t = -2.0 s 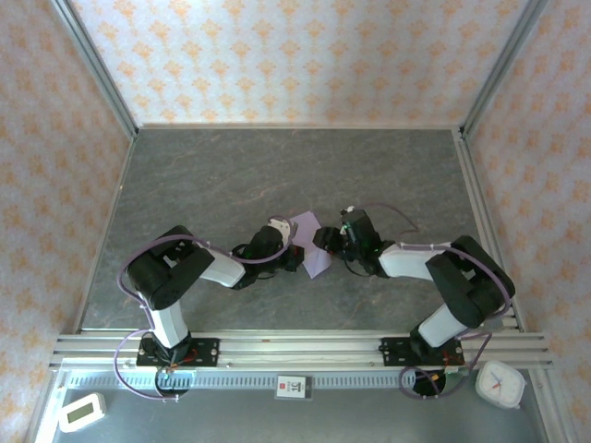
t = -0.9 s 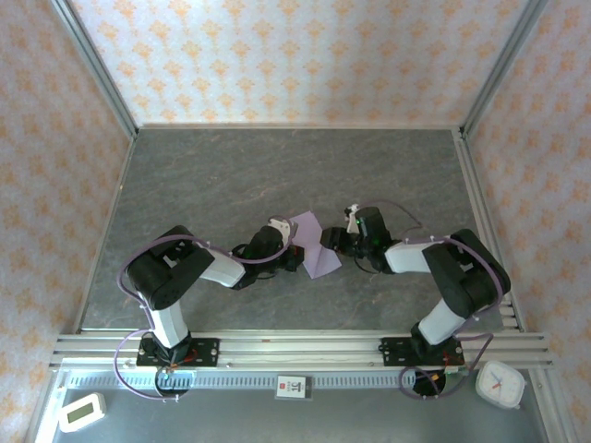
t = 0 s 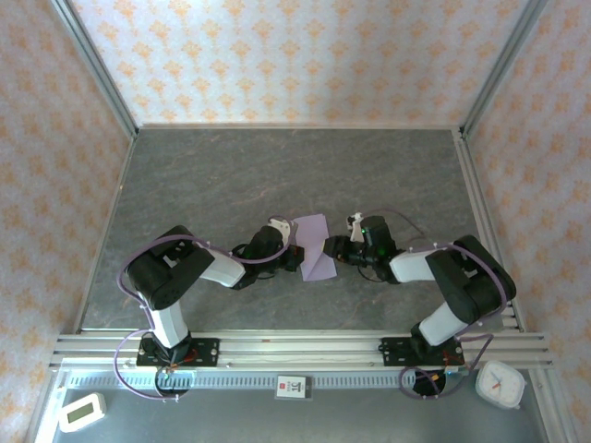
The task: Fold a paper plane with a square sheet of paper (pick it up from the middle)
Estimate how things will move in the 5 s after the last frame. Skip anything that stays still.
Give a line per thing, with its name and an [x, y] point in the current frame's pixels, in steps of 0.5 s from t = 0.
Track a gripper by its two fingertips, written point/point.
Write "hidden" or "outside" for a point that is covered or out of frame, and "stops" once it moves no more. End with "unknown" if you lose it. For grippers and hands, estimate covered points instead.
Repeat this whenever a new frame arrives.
robot's left gripper: [303, 251]/[304, 251] [303, 251]/[304, 251] [300, 252]/[300, 252] [292, 241]/[309, 245] [301, 242]/[318, 248] [306, 251]/[319, 256] [301, 237]/[315, 242] [315, 256]/[328, 261] [304, 253]/[316, 256] stops
robot's right gripper: [323, 246]/[330, 249] [328, 254]/[334, 256] [328, 249]/[334, 253] [340, 251]/[347, 256] [338, 259]/[346, 266] [333, 265]/[340, 271] [331, 264]/[338, 271] [340, 257]/[348, 265] [333, 266]/[342, 273] [316, 261]/[326, 267] [323, 264]/[334, 272]

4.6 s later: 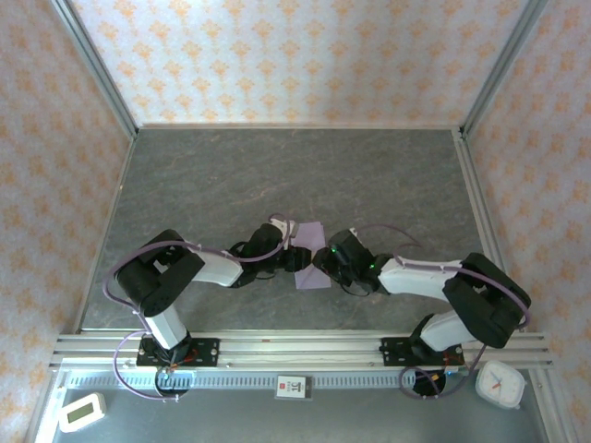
purple sheet of paper: [311, 256] [311, 256] [311, 256] [310, 255] [307, 253] [306, 251] [305, 249] [305, 250] [306, 252] [306, 251] [309, 231]
robot's left gripper: [300, 253]/[311, 255] [301, 253]/[312, 255] [301, 253]/[311, 255] [301, 253]/[312, 255] [300, 253]/[310, 254] [300, 251]/[310, 252] [300, 251]/[310, 252] [300, 251]/[310, 252] [300, 251]/[311, 252] [301, 250]/[311, 252] [297, 237]/[310, 237]
robot's right gripper: [316, 260]/[327, 267] [323, 265]/[335, 274] [322, 268]/[332, 273] [321, 267]/[330, 272] [313, 265]/[323, 271] [310, 262]/[319, 268] [310, 257]/[317, 263] [311, 254]/[316, 260] [314, 261]/[319, 266] [311, 260]/[315, 265] [313, 254]/[313, 254]

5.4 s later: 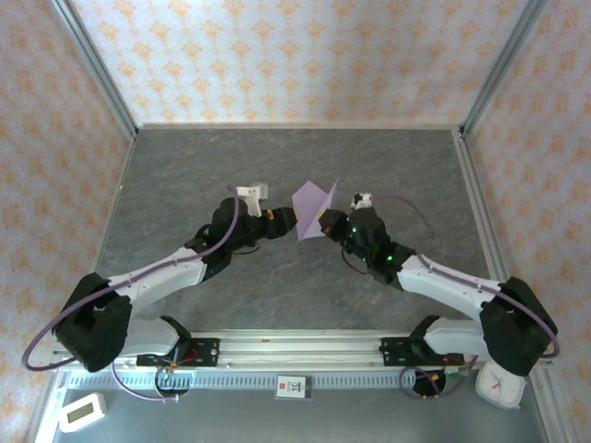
purple sheet of paper: [313, 211] [316, 226] [316, 239] [311, 241] [310, 241] [310, 249] [311, 257] stops
robot's left gripper: [283, 213]/[297, 212] [281, 213]/[294, 211] [280, 215]/[294, 212] [277, 216]/[291, 213] [279, 218]/[294, 214] [280, 217]/[295, 214] [287, 229]/[304, 226] [272, 248]/[295, 239] [280, 264]/[303, 253] [286, 266]/[309, 255] [295, 263]/[318, 252]
robot's right gripper: [322, 214]/[322, 214] [336, 211]/[336, 211] [313, 240]/[313, 240] [294, 241]/[314, 241] [317, 239]/[317, 239] [308, 248]/[308, 248] [310, 257]/[310, 257] [315, 253]/[315, 253] [319, 259]/[319, 259] stops

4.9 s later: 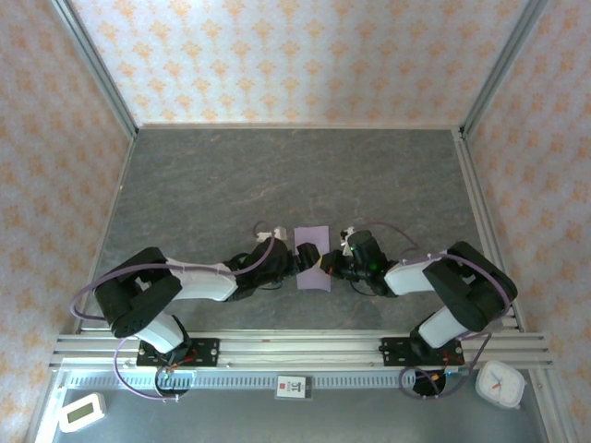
robot's left gripper: [294, 263]/[317, 252] [296, 262]/[319, 251] [302, 263]/[327, 252] [304, 259]/[327, 248] [309, 256]/[331, 246] [307, 260]/[328, 249] [306, 262]/[328, 250] [309, 259]/[329, 247] [310, 260]/[325, 244] stops
robot's right gripper: [320, 263]/[320, 263] [320, 263]/[320, 263] [320, 263]/[320, 263] [321, 260]/[328, 262] [318, 266]/[331, 267] [308, 278]/[326, 275] [304, 283]/[323, 277] [317, 279]/[333, 275] [316, 287]/[334, 281] [303, 291]/[323, 282] [312, 283]/[322, 279]

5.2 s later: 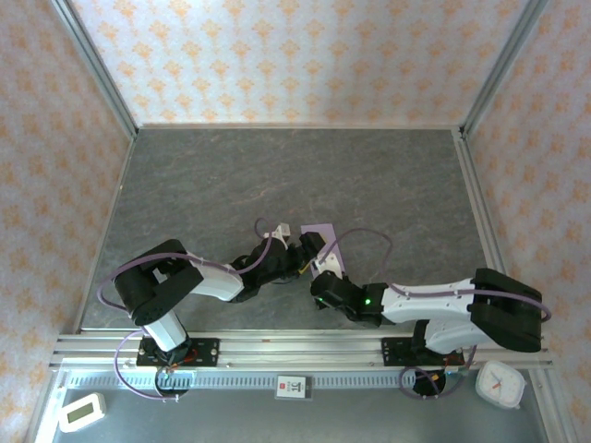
robot's left gripper: [312, 258]/[326, 241] [312, 257]/[325, 240] [312, 257]/[326, 240] [310, 261]/[325, 244] [316, 257]/[330, 240] [314, 252]/[328, 238] [316, 247]/[326, 239] stops
robot's right gripper: [316, 280]/[319, 279] [316, 277]/[316, 277] [307, 279]/[325, 271] [307, 281]/[328, 271] [344, 254]/[352, 254] [341, 253]/[341, 253] [335, 255]/[335, 255] [334, 254]/[339, 254] [313, 274]/[331, 268] [313, 280]/[332, 273] [325, 276]/[325, 276]

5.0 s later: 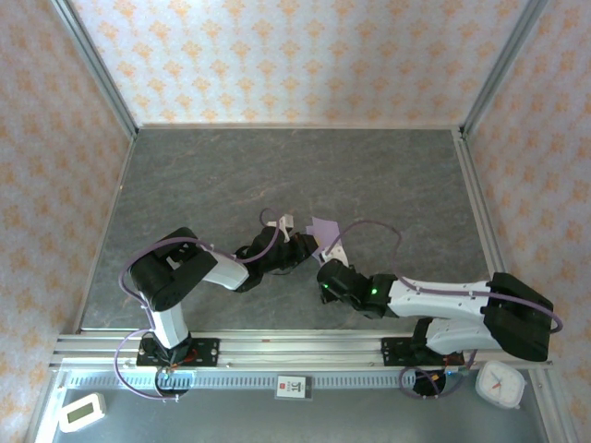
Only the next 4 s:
purple sheet of paper: [329, 252] [326, 254] [320, 255] stops
robot's left gripper: [317, 243]/[319, 242] [304, 243]/[310, 237] [312, 203]/[323, 198] [320, 235]/[332, 232] [319, 237]/[330, 235] stops
robot's right gripper: [325, 276]/[325, 276] [322, 278]/[323, 278] [318, 284]/[318, 284] [306, 278]/[306, 278] [309, 266]/[309, 266] [315, 263]/[315, 263] [314, 260]/[314, 260] [312, 260]/[312, 260] [314, 265]/[314, 265]

